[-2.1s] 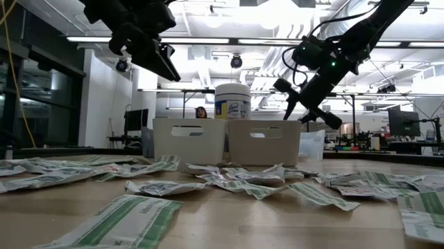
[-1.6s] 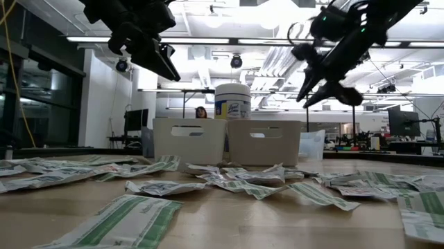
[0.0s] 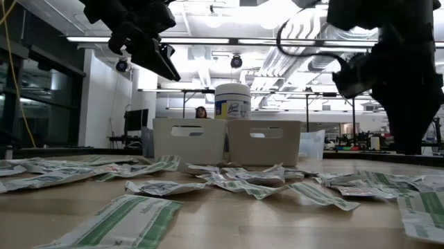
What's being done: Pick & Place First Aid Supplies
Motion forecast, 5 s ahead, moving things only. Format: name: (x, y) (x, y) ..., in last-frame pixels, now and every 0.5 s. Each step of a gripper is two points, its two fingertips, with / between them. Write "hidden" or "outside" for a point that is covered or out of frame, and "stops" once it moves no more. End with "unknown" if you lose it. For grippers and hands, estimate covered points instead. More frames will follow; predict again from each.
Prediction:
white first aid packet: (407, 178) (407, 178) (405, 176) (371, 152) (337, 129) (302, 105) hidden hidden hidden hidden hidden
robot's right gripper: (405, 154)/(411, 155) (413, 188)/(420, 183) (416, 195)/(422, 192) (395, 169)/(395, 169) (356, 122)/(356, 122) (315, 103)/(315, 103) (297, 100)/(297, 100) (280, 121)/(280, 121) (281, 136)/(281, 136) (278, 134)/(281, 136) (274, 128)/(280, 132)

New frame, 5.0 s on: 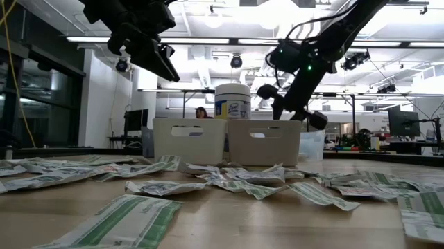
robot's left gripper: (178, 78)/(173, 78) (178, 78)/(173, 77) (178, 78)/(173, 76) (178, 77)/(174, 74) (185, 58)/(180, 54) (210, 55)/(207, 48) (208, 51)/(204, 42) (169, 39)/(160, 30) (155, 43)/(145, 36) stops
robot's right gripper: (274, 128)/(280, 132) (278, 104)/(284, 107) (278, 75)/(283, 79) (285, 67)/(289, 72) (299, 56)/(300, 59) (314, 47)/(314, 47) (318, 111)/(316, 112) (290, 131)/(277, 131) (288, 164)/(274, 159) (285, 177)/(273, 171) (290, 183)/(282, 179)

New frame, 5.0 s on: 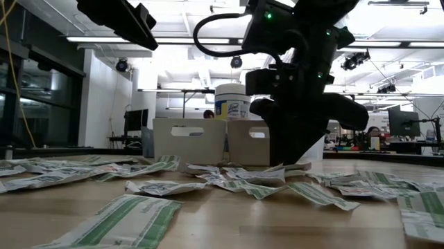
white first aid packet: (293, 167) (293, 167) (296, 168) (305, 169) (305, 171) (306, 171) (307, 171) (305, 164) (299, 134) (283, 110) (274, 107)
robot's right gripper: (290, 183)/(282, 179) (293, 185)/(285, 181) (293, 185)/(293, 185) (299, 168)/(299, 168) (307, 154)/(307, 154) (307, 157)/(303, 155) (314, 175)/(314, 175) (314, 178)/(314, 178) (309, 153)/(309, 153) (284, 103)/(284, 103) (279, 114)/(279, 114)

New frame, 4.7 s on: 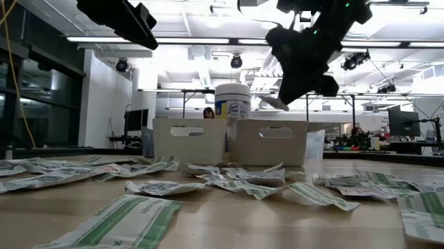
robot's left gripper: (155, 45)/(145, 38) (155, 45)/(145, 38) (155, 45)/(145, 38) (155, 45)/(145, 38) (155, 45)/(145, 38) (155, 45)/(145, 38) (154, 46)/(145, 38) (153, 46)/(144, 39) (151, 48)/(141, 41) (149, 49)/(138, 41) (146, 51)/(136, 44)
robot's right gripper: (279, 107)/(279, 107) (280, 115)/(280, 115) (279, 115)/(282, 116) (278, 107)/(283, 111) (273, 85)/(274, 89) (257, 108)/(252, 108) (235, 147)/(232, 139) (231, 163)/(228, 153) (238, 167)/(230, 155) (241, 163)/(234, 148) (219, 155)/(215, 140)

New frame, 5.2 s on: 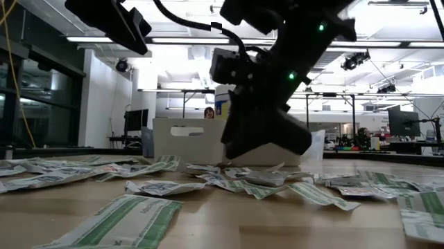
white first aid packet: (227, 165) (227, 165) (226, 167) (225, 167) (226, 165) (220, 149) (222, 131) (249, 88) (265, 99) hidden hidden
white first aid packet: (261, 173) (261, 173) (252, 169) (246, 163) (234, 160) (241, 166) (245, 169) stops
robot's right gripper: (229, 155)/(225, 142) (228, 161)/(227, 150) (224, 169)/(226, 159) (226, 176)/(230, 171) (234, 182)/(234, 182) (228, 154)/(228, 154) (217, 132)/(217, 132) (243, 77)/(243, 77) (270, 100)/(270, 100) (262, 117)/(262, 117) (265, 118)/(260, 118)

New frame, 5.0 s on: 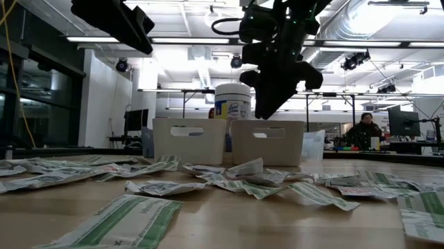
robot's left gripper: (149, 50)/(138, 43) (153, 51)/(146, 44) (179, 25)/(174, 18) (155, 0)/outside outside outside outside outside outside outside (147, 3)/(138, 1)
robot's right gripper: (265, 118)/(260, 118) (286, 93)/(284, 98) (343, 61)/(344, 69) (414, 76)/(427, 85) outside outside outside outside outside outside (367, 100)/(367, 100)

